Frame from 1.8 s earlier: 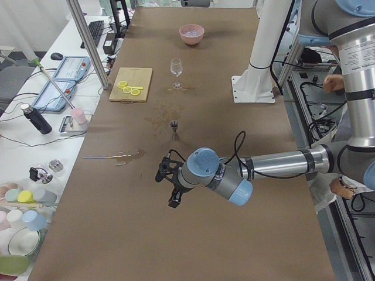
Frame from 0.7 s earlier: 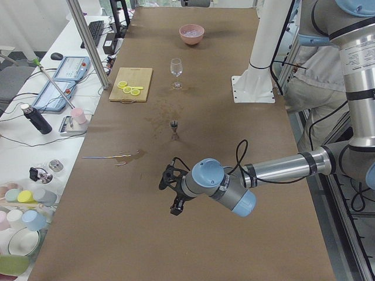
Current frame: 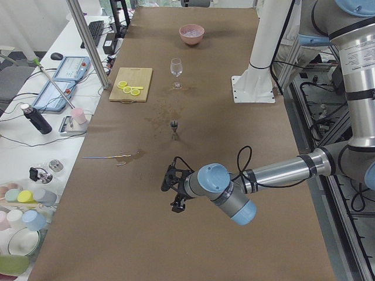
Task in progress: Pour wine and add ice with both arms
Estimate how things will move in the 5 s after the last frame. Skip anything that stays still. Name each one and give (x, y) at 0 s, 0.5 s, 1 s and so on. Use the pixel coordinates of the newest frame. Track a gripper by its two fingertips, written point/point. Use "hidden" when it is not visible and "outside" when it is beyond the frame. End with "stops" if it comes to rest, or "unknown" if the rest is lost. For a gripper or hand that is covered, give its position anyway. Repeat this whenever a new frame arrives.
steel jigger: (175, 129) hidden hidden hidden hidden hidden (174, 129) (174, 129) (174, 128) (172, 126) (169, 121)
robot's left gripper: (172, 204)/(178, 183) (162, 173)/(172, 155) (154, 150)/(168, 137) (159, 139)/(173, 130) (170, 139)/(183, 129) (171, 136)/(183, 127) (169, 136)/(182, 128) (164, 135)/(176, 127) (164, 136)/(175, 128) (168, 133)/(173, 129) (169, 127)/(172, 125)

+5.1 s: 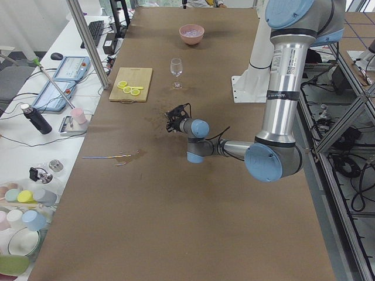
steel jigger: (169, 120) (166, 110) (163, 96) (164, 84) (168, 75) (170, 69) (170, 66) stops
robot's left gripper: (168, 123)/(171, 121) (165, 110)/(168, 108) (162, 95)/(165, 93) (160, 85)/(163, 83) (163, 79)/(166, 78) (168, 70)/(171, 69) (167, 67)/(169, 67) (165, 64)/(167, 66) stops

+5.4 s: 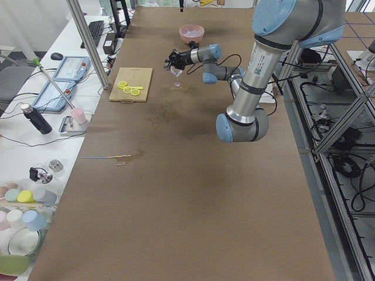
steel jigger: (171, 63) (171, 62) (165, 62) (159, 63) (152, 86) (145, 111) (142, 130) (142, 139) (143, 144) (146, 145) (147, 146)
robot's left gripper: (165, 62)/(167, 65) (165, 63)/(167, 65) (165, 59)/(166, 62) (154, 63)/(156, 64) (144, 90)/(146, 90) (139, 118)/(140, 116) (140, 138)/(141, 135) (141, 143)/(142, 140) (141, 148)/(141, 145) (141, 150)/(142, 145) (143, 155)/(146, 142)

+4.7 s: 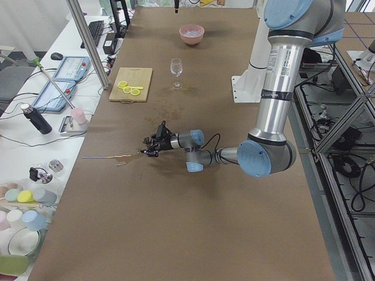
robot's left gripper: (141, 153)/(144, 142) (144, 156)/(148, 143) (152, 149)/(157, 135) (157, 154)/(163, 139) (159, 169)/(166, 153) (155, 180)/(160, 162) (155, 184)/(158, 166) (157, 179)/(158, 161) stops
robot's right gripper: (177, 15)/(176, 11) (177, 15)/(176, 11) (177, 16)/(176, 11) (176, 15)/(176, 11) (176, 16)/(175, 11) (175, 25)/(175, 20) (189, 30)/(188, 25) (195, 35)/(194, 31) (194, 37)/(193, 33) stops

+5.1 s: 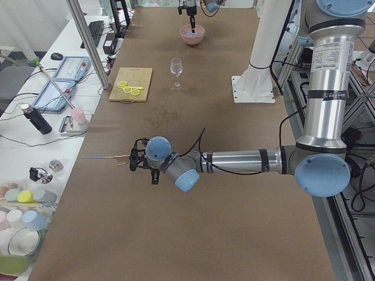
clear ice cube: (193, 33) (182, 34) (178, 46) (175, 58) (176, 67) (176, 71) stops
robot's left gripper: (155, 179)/(156, 160) (155, 182)/(157, 163) (156, 183)/(157, 164) (157, 183)/(158, 164) (157, 183)/(158, 164) (155, 184)/(156, 165) (154, 185)/(155, 166) (149, 194)/(151, 175) (152, 222)/(156, 200) (163, 216)/(167, 194) (166, 205)/(171, 183)
robot's right gripper: (193, 35)/(193, 34) (180, 37)/(181, 37) (175, 51)/(176, 51) (173, 58)/(174, 57) (172, 58)/(173, 57) (170, 56)/(174, 54) (165, 34)/(167, 31) (164, 18)/(164, 14) (169, 12)/(167, 8) (174, 13)/(172, 7) (174, 13)/(172, 8)

